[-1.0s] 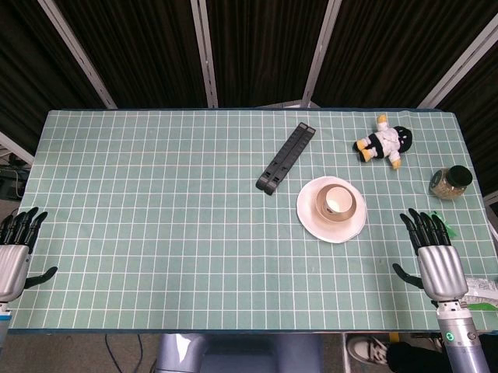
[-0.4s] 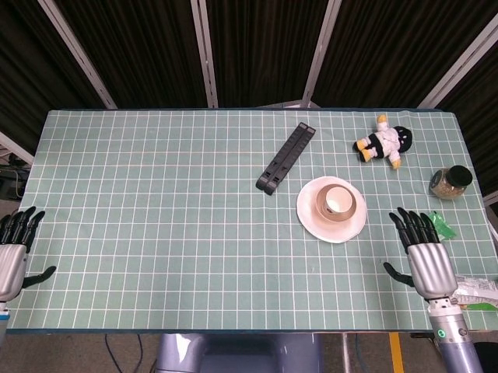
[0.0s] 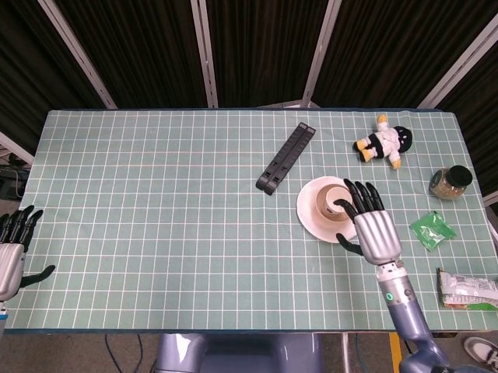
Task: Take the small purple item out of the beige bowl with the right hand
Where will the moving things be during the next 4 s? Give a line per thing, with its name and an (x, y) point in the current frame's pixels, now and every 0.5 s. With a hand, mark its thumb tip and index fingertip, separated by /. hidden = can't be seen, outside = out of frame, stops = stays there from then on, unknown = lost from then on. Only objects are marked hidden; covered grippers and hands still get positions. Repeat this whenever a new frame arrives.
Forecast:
small white cup: (338, 200) (338, 200) (337, 200) (333, 200) (333, 198) (356, 199) (387, 213) (386, 223) (388, 226)
right robot hand: (337, 234)/(334, 202) (324, 218)/(323, 201) (328, 217)/(329, 205) (332, 212)/(332, 206) (337, 207)/(336, 203) (363, 205)/(361, 202) (394, 218)/(393, 215) (392, 229)/(391, 224) (393, 234)/(393, 227)

